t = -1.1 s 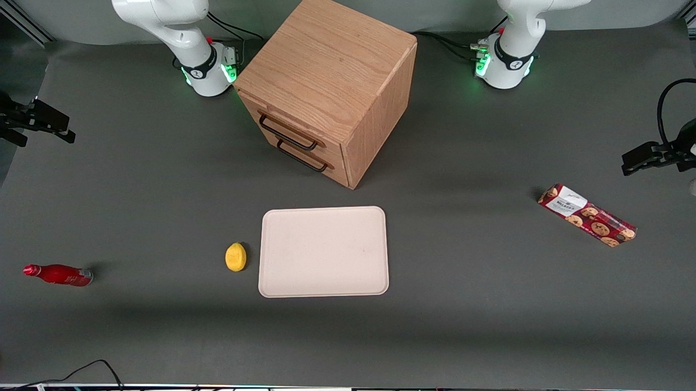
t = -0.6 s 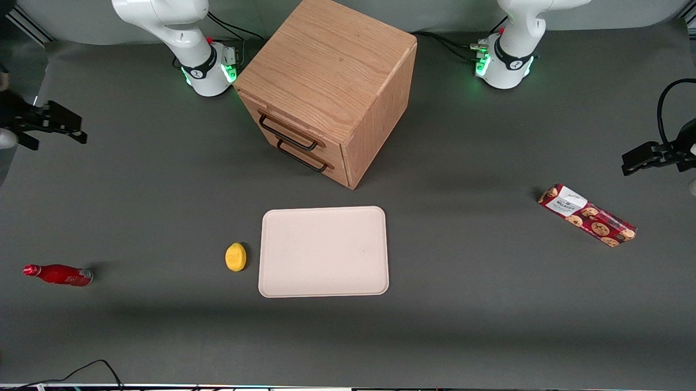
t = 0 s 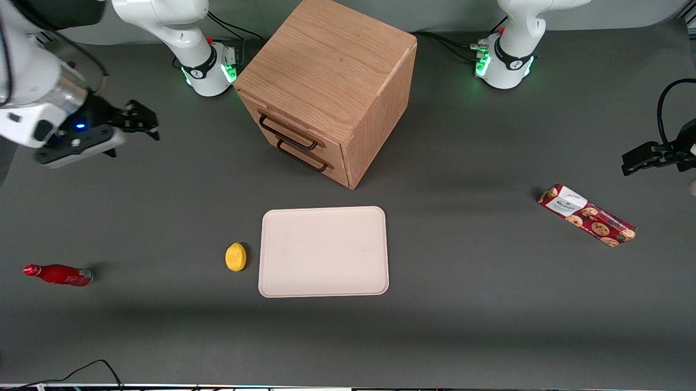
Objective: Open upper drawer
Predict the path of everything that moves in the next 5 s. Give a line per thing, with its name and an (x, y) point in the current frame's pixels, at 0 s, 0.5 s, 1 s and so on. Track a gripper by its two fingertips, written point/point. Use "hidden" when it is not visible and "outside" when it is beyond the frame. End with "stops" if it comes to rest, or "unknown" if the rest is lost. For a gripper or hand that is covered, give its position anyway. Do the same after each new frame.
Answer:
wooden upper drawer with black handle: (320, 92) (320, 92) (320, 92) (320, 92) (320, 92) (320, 92) (320, 92) (307, 110) (294, 128) (282, 146) (277, 152)
gripper: (117, 153)/(157, 137) (191, 152)/(226, 132) (240, 153)/(270, 130) (267, 155)/(293, 132) (268, 157)/(294, 135) (264, 159)/(289, 137) (263, 164)/(287, 141) (255, 173)/(280, 151) (232, 201)/(259, 180) (225, 211)/(253, 189) (218, 218)/(245, 197)

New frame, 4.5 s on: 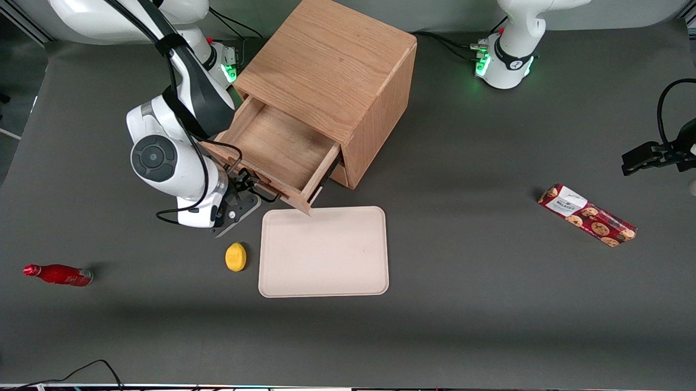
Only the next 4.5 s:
wooden upper drawer with black handle: (282, 146) (277, 152) (273, 158) (269, 164) (268, 165) (266, 167) stops
gripper: (225, 211)/(253, 189) (218, 218)/(245, 197) (212, 224)/(240, 202) (200, 232)/(229, 210) (199, 233)/(227, 211) (195, 236)/(223, 214) (192, 239)/(221, 217) (183, 235)/(212, 212) (106, 230)/(145, 212) (28, 191)/(72, 182)

